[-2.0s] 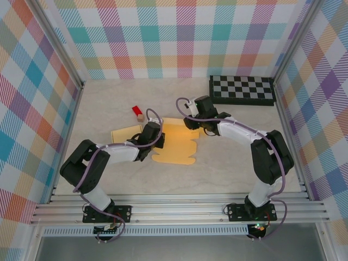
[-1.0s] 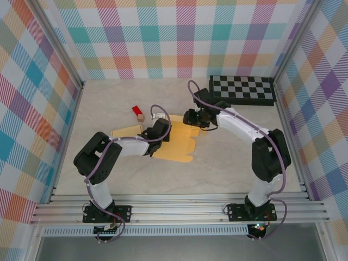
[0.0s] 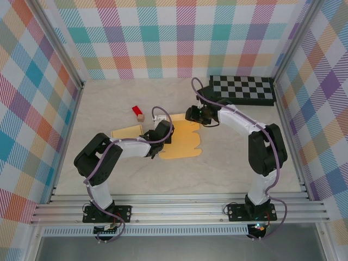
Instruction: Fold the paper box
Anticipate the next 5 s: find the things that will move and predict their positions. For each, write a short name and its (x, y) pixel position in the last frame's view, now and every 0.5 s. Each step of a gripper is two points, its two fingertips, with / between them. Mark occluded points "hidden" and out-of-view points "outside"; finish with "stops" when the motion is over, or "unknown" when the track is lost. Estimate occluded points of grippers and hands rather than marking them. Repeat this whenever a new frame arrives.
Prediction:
robot's right gripper: (188, 117)/(196, 119) (191, 118)/(200, 120) (190, 115)/(200, 116) (189, 117)/(199, 119) (192, 116)/(202, 118) (187, 122)/(197, 124) (181, 123)/(188, 126) (181, 120)/(188, 122) (198, 132)/(203, 134) (200, 128)/(204, 130) (194, 127)/(195, 128)

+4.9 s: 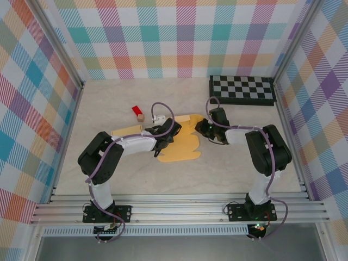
orange-yellow paper box with flaps: (178, 138) (178, 137) (178, 136) (179, 136) (179, 137) (179, 138) (176, 138) (171, 139) stops
robot's left gripper: (162, 134)/(162, 134) (163, 134)/(163, 134) (163, 134)/(163, 134) (164, 135)/(164, 134) (163, 135)/(164, 135) (163, 136)/(163, 136) (164, 137)/(164, 137) (162, 136)/(163, 136) (145, 134)/(154, 134) (150, 128)/(159, 128) (157, 126)/(158, 127)
robot's right gripper: (196, 128)/(197, 129) (187, 126)/(188, 127) (184, 126)/(185, 127) (186, 126)/(187, 127) (195, 123)/(199, 124) (212, 127)/(219, 122) (199, 134)/(203, 128) (196, 133)/(199, 126) (201, 127)/(207, 120) stops

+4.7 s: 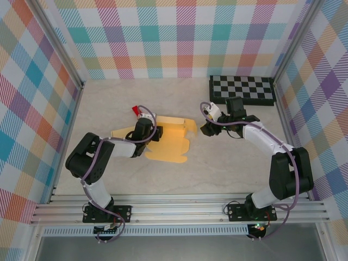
orange-yellow paper box with flaps: (170, 138) (169, 140) (168, 142) (169, 142) (172, 141) (175, 140) stops
robot's left gripper: (152, 126)/(160, 127) (158, 127)/(158, 127) (155, 130)/(156, 130) (155, 131)/(156, 131) (158, 130)/(159, 130) (162, 131)/(163, 131) (161, 132)/(162, 131) stops
robot's right gripper: (201, 128)/(206, 120) (203, 127)/(209, 119) (199, 131)/(204, 123) (190, 139)/(194, 130) (184, 135)/(189, 127) (184, 126)/(188, 123) (186, 123)/(191, 121) (185, 133)/(193, 129) (193, 132)/(202, 128) (194, 131)/(201, 128) (187, 132)/(192, 130)

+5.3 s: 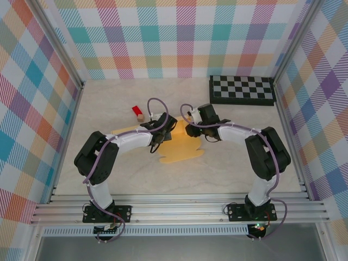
orange-yellow paper box with flaps: (177, 139) (179, 139) (180, 138) (180, 139) (178, 139) (177, 141) (177, 142) (178, 142) (178, 142) (173, 138) (170, 136)
robot's left gripper: (161, 134)/(162, 134) (162, 134)/(163, 134) (165, 134)/(165, 134) (164, 134)/(165, 134) (161, 133)/(162, 133) (160, 133)/(161, 133) (160, 133)/(161, 133) (161, 134)/(162, 134) (160, 139)/(168, 139) (154, 134)/(164, 136) (145, 124)/(155, 127)
robot's right gripper: (187, 129)/(192, 127) (190, 124)/(191, 124) (194, 125)/(195, 125) (192, 126)/(195, 126) (189, 127)/(198, 126) (190, 112)/(200, 112) (189, 121)/(193, 122) (191, 124)/(192, 124) (194, 123)/(195, 123) (197, 126)/(198, 126) (195, 128)/(201, 128)

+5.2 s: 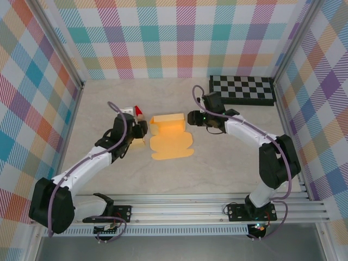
robot's left gripper: (132, 124)/(143, 123) (138, 127)/(147, 126) (141, 130)/(151, 131) (154, 129)/(161, 131) (153, 131)/(161, 134) (153, 129)/(163, 133) (143, 133)/(153, 135) (148, 129)/(156, 130) (152, 128)/(159, 129) (155, 125)/(162, 126) (157, 137)/(166, 139)
robot's right gripper: (189, 119)/(197, 119) (181, 112)/(189, 112) (178, 116)/(186, 116) (178, 117)/(186, 116) (179, 117)/(187, 116) (179, 117)/(187, 116) (181, 116)/(189, 115) (180, 116)/(188, 114) (180, 117)/(187, 114) (180, 116)/(186, 113) (185, 118)/(192, 116)

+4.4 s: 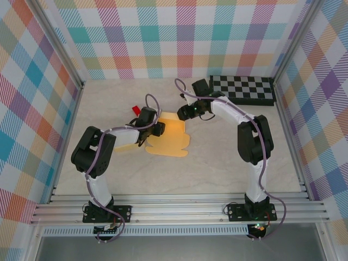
orange-yellow paper box with flaps: (169, 134) (175, 137) (182, 140) (180, 139) (176, 136) (173, 134) (171, 133) stops
robot's left gripper: (154, 124)/(162, 126) (159, 135)/(167, 137) (143, 139)/(157, 142) (152, 133)/(162, 137) (158, 128)/(165, 131) (160, 123)/(161, 123) (158, 121)/(159, 120) (156, 121)/(157, 121) (152, 126)/(156, 125) (146, 128)/(156, 126) (147, 132)/(157, 129)
robot's right gripper: (179, 117)/(186, 114) (184, 116)/(191, 114) (185, 118)/(192, 116) (185, 118)/(192, 116) (184, 119)/(190, 117) (183, 119)/(189, 117) (184, 116)/(189, 116) (183, 116)/(188, 116) (183, 116)/(188, 116) (185, 116)/(191, 116) (188, 120)/(194, 120)

